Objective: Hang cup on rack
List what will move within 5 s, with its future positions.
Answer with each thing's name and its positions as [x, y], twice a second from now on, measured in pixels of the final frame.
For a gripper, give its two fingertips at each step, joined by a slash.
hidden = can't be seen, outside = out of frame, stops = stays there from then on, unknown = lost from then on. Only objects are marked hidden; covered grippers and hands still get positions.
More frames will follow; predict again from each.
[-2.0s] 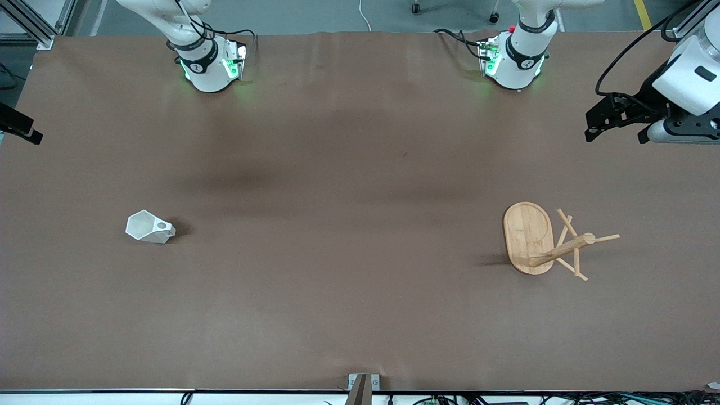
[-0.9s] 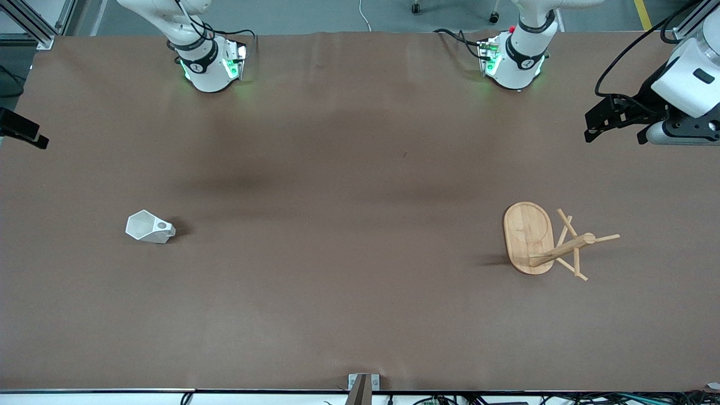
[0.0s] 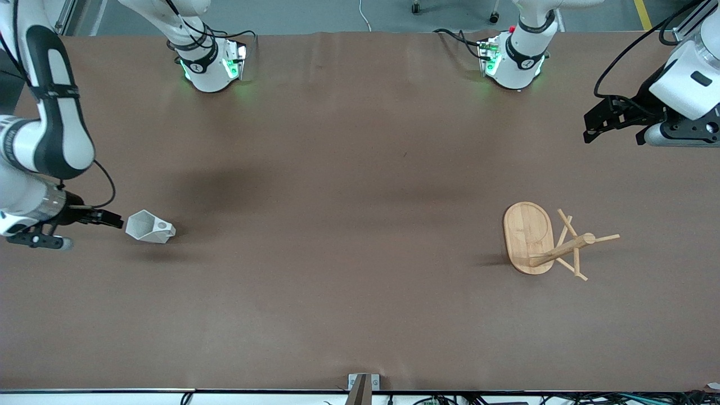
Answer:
white faceted cup: [150, 227] [150, 227] [150, 227] [146, 229] [153, 225] [205, 217] [276, 202] [324, 187] [349, 173] [373, 160] [379, 155]
robot's left gripper: [588, 139]/[636, 140] [588, 139]/[636, 140] [588, 139]/[636, 141] [587, 139]/[635, 141] [582, 139]/[630, 141] [582, 147]/[630, 147] [604, 132]/[656, 141] [547, 121]/[589, 149] [476, 107]/[498, 146] [433, 127]/[448, 165] [402, 124]/[415, 162]
robot's right gripper: [86, 220]/[117, 224] [112, 223]/[139, 227] [127, 226]/[137, 228] [134, 229]/[135, 229] [131, 228]/[132, 228] [191, 221]/[192, 220] [278, 203]/[278, 203] [340, 182]/[340, 182] [371, 168]/[371, 167] [372, 161]/[373, 160] [373, 158]/[374, 157]

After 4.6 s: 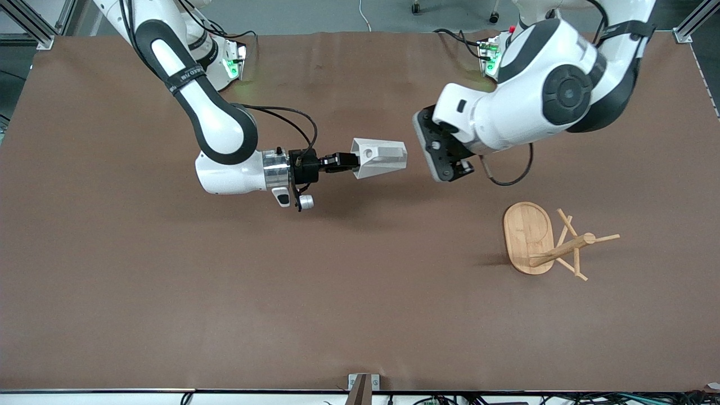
white faceted cup: [378, 158] [379, 154] [380, 151] [378, 150] [377, 151] [394, 159] [451, 169] [507, 179] [527, 185] [542, 192] [546, 198]
robot's left gripper: [424, 128]/[438, 166] [398, 125]/[411, 163] [390, 126]/[403, 163] [390, 130]/[400, 158] [390, 131]/[399, 158] [404, 135]/[416, 162] [470, 142]/[489, 165] [507, 156]/[529, 173] [531, 161]/[550, 179] [543, 172]/[561, 189] [548, 180]/[568, 198]
robot's right gripper: [372, 160]/[373, 160] [375, 156]/[375, 156] [375, 153]/[376, 153] [375, 151]/[375, 151] [374, 152]/[375, 151] [344, 173]/[352, 167] [248, 204]/[268, 202] [124, 208]/[152, 213] [41, 177]/[81, 186] outside/[41, 153] outside/[41, 150]

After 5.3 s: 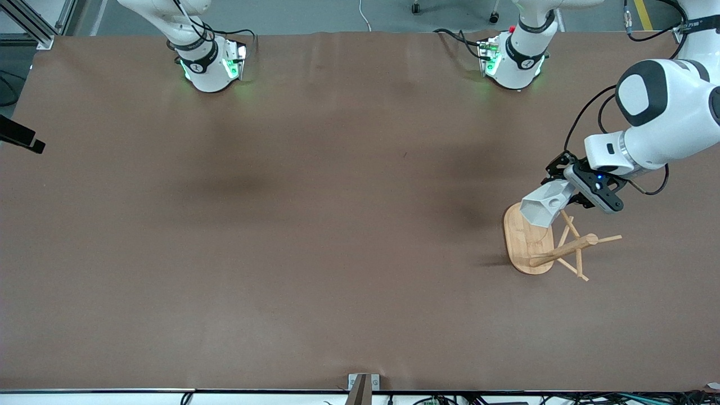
white faceted cup: [546, 202] [543, 213] [544, 226] [554, 230] [554, 234] stops
robot's left gripper: [545, 183]/[564, 202] [544, 193]/[562, 211] [543, 204]/[561, 222] [551, 209]/[569, 225] [554, 208]/[582, 227] [558, 185]/[586, 202] [573, 170]/[610, 179] [578, 146]/[621, 149] [597, 155]/[640, 151] [610, 144]/[657, 140] [609, 126]/[658, 125]

